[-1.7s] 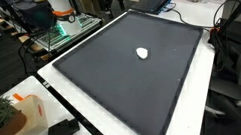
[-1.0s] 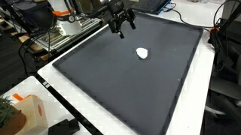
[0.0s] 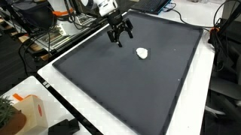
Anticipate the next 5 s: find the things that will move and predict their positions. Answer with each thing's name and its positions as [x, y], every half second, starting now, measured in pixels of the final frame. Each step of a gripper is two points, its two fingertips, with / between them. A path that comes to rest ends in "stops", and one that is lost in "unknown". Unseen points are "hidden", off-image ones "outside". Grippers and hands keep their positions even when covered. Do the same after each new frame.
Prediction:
gripper: [122, 46]/[132, 38] [127, 46]/[135, 38] [133, 44]/[141, 36] [135, 44]/[142, 35] [136, 44]/[144, 36] [136, 44]/[144, 35] [137, 43]/[145, 34] [138, 41]/[146, 35] [142, 38]/[151, 31] [144, 38]/[153, 31] [144, 37]/[155, 31]

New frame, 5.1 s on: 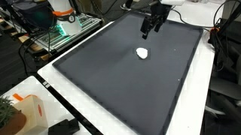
gripper: [144, 39]/[155, 32] [145, 42]/[156, 35] [146, 45]/[158, 38] [145, 50]/[158, 43] [142, 53]/[155, 47] [150, 50]/[162, 41] [147, 34]/[160, 26] [139, 25]/[155, 19] [139, 25]/[155, 19] [137, 29]/[152, 22] [120, 19]/[135, 13]

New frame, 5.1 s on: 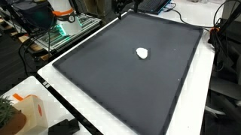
gripper: [120, 19]/[134, 12] [120, 19]/[134, 12] [122, 12]/[134, 6] outside outside outside outside outside stops

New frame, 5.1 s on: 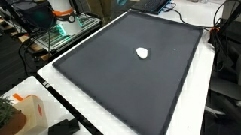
teal measuring scoop: [121, 1] [115, 10] [119, 10] [122, 10] [128, 18] [130, 29] [133, 40] [136, 43] [139, 45] [140, 46] [142, 47]
gripper: outside outside outside outside [129, 1]/outside [137, 11]/[136, 7] [136, 31]/[134, 26] [138, 32]/[136, 28] [143, 33]/[141, 29] [144, 37]/[141, 32] [148, 37]/[145, 32]

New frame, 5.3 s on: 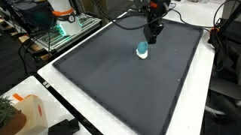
teal measuring scoop: [143, 47] [136, 35] [129, 20] [122, 14] [119, 11] hidden hidden hidden hidden hidden hidden
gripper: [151, 39]/[149, 33] [144, 26]/[144, 21] [127, 5]/[129, 1] [116, 0]/outside [117, 0]/outside outside outside [103, 16]/[115, 9] [105, 16]/[117, 9] [118, 20]/[130, 11] [118, 21]/[130, 12]

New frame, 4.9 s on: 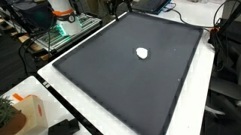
gripper: [118, 21]/[130, 12] [121, 23]/[133, 14] [125, 36]/[133, 29] [126, 41]/[134, 34] [124, 44]/[132, 37] [129, 44]/[136, 37] [132, 43]/[140, 35] [136, 42]/[143, 33] [136, 44]/[143, 35] [138, 44]/[144, 36] [139, 46]/[146, 37]

